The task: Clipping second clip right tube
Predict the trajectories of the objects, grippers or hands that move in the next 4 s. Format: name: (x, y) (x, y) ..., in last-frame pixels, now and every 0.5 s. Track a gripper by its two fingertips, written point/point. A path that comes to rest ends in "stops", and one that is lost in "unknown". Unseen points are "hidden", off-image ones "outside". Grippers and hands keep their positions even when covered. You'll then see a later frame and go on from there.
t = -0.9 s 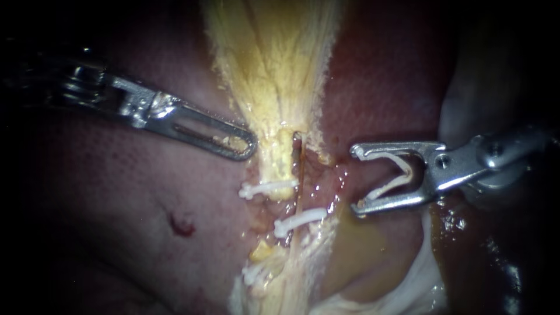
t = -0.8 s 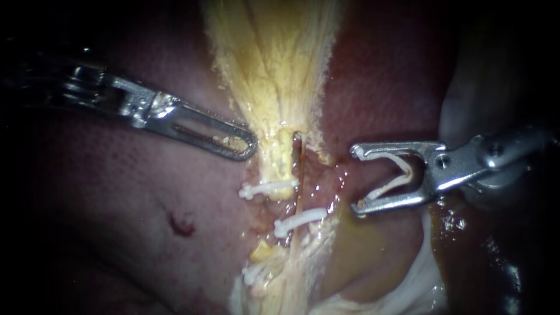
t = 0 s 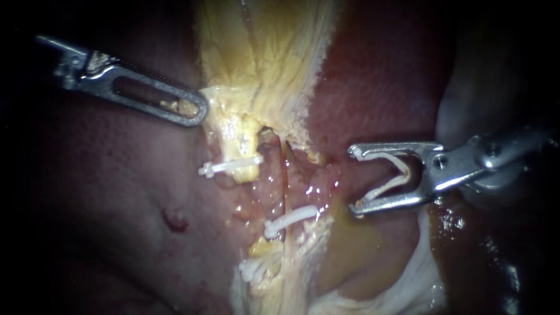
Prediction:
white surgical clip: (382, 177) (357, 189) (336, 198) (312, 206) (293, 215) (290, 230) (291, 244) (293, 242) (292, 237)
right gripper: (350, 151)/(351, 210) (328, 165)/(327, 220) (310, 176)/(308, 226) (286, 187)/(285, 234) (265, 199)/(266, 244) (259, 213)/(265, 260) (257, 228)/(267, 275) (259, 232)/(268, 265) (261, 237)/(264, 250)

